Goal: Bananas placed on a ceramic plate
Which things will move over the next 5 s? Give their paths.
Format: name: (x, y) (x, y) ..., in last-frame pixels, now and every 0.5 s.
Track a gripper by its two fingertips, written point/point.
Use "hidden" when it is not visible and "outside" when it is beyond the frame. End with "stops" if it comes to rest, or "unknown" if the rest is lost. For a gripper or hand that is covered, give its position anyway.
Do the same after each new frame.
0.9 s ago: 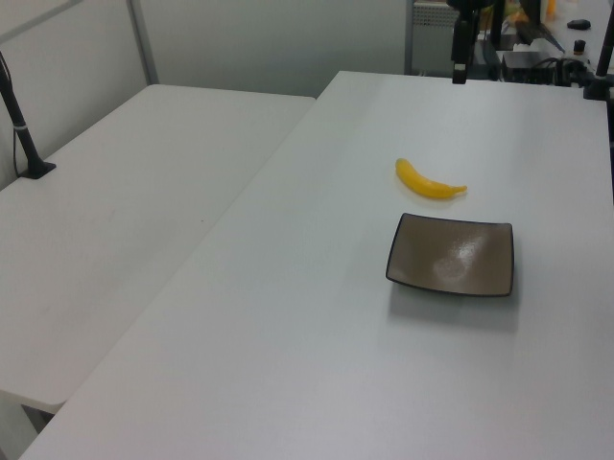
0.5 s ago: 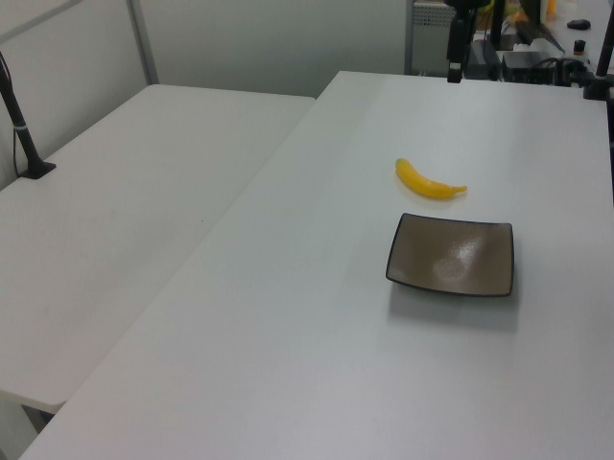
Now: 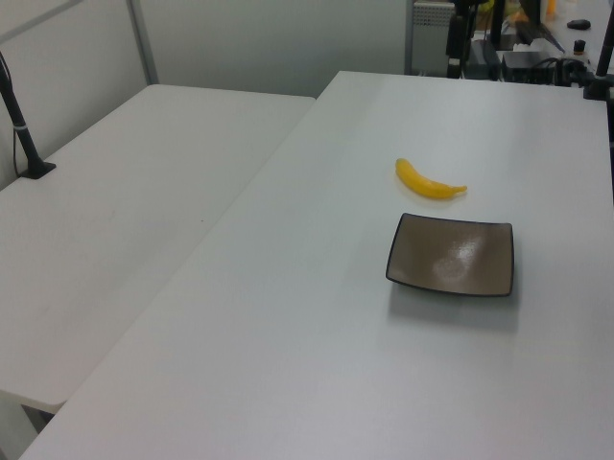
yellow banana: (427, 185) (427, 185) (427, 185) (427, 185) (427, 185) (427, 185) (427, 185) (427, 179) (426, 173) (449, 143) (465, 155)
gripper: (462, 60)/(453, 77) (467, 34)/(445, 47) (466, 53)/(441, 65) (448, 97)/(422, 109) (436, 130)/(410, 143) (427, 160)/(402, 173) (425, 171)/(402, 184) (420, 178)/(407, 184) (418, 176)/(409, 181) (440, 148)/(432, 154) (455, 160)/(448, 170)

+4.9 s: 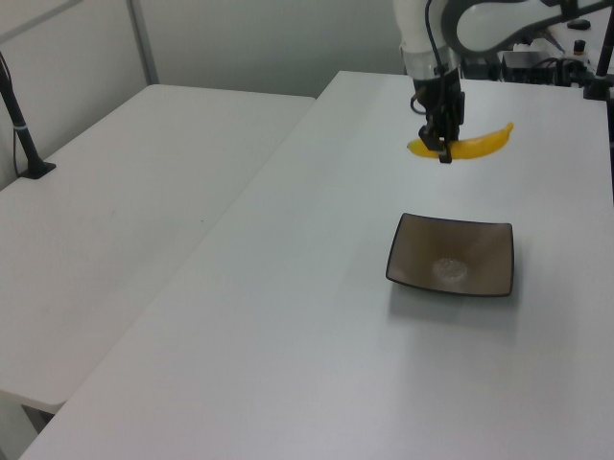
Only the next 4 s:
yellow banana: (462, 147) (476, 193) (473, 232) (469, 244) (454, 257) (448, 259) stops
gripper: (454, 152)/(447, 161) (469, 197)/(462, 210) (461, 231)/(453, 244) (456, 241)/(447, 255) (459, 228)/(437, 258) (447, 185)/(414, 213) (474, 104)/(439, 123) (485, 71)/(465, 89) (466, 71)/(459, 88)

